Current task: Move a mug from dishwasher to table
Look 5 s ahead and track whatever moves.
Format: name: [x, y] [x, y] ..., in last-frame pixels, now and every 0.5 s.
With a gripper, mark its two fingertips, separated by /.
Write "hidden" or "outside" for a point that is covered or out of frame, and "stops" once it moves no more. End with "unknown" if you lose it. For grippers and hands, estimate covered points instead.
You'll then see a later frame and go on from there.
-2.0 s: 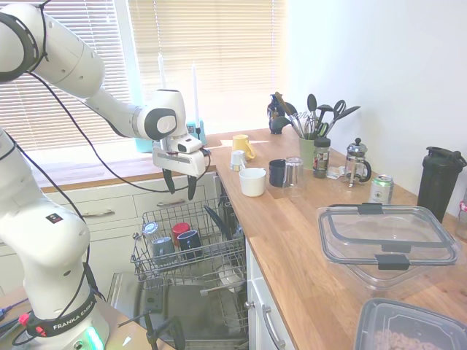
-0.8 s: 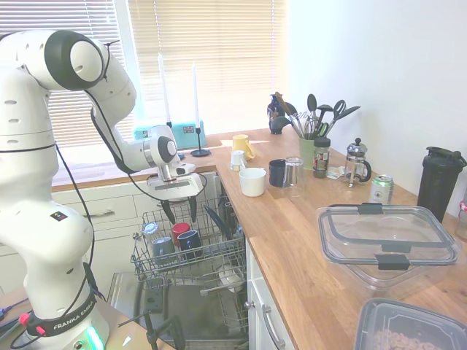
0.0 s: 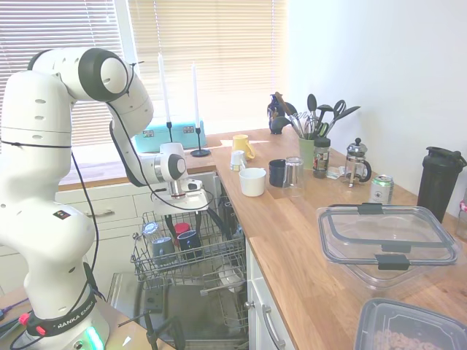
dark blue mug: [190, 244] [190, 244] [190, 244] [190, 244] [190, 244] [190, 244] [190, 244] [190, 245] [189, 244] [185, 235] [181, 225]
robot gripper: [176, 238]/[198, 235] [180, 243]/[202, 237] [179, 248]/[201, 242] [179, 252]/[200, 247] [180, 256]/[201, 251] [182, 260]/[201, 254] [184, 260]/[197, 256] [185, 259]/[194, 257] [184, 256]/[191, 255] [180, 242]/[186, 241] [175, 228]/[181, 227]

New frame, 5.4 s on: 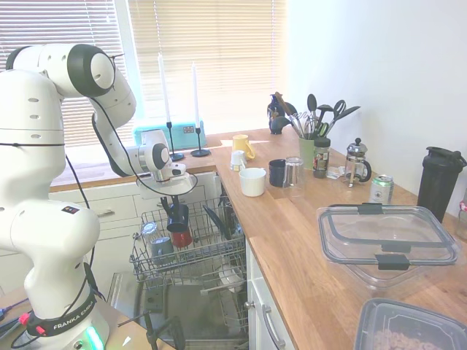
dark blue mug: [177, 218] [181, 214] [196, 193] [212, 185] [214, 181] [216, 177] [220, 173] [228, 169] [234, 168] stops
robot gripper: [171, 217]/[177, 216] [177, 205]/[182, 204] [192, 184]/[197, 184] [209, 174]/[215, 174] [216, 172]/[221, 172] [222, 170]/[228, 171] [229, 168]/[234, 168] [239, 168]/[244, 168] [247, 168]/[251, 168] [247, 169]/[251, 169] [251, 167]/[255, 167]

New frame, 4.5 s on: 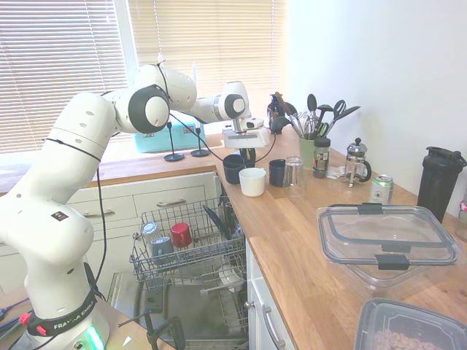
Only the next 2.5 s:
robot gripper: [247, 169]/[251, 169] [251, 167]/[256, 167] [252, 168]/[257, 168] [251, 166]/[259, 166] [250, 162]/[263, 162] [243, 134]/[260, 133]

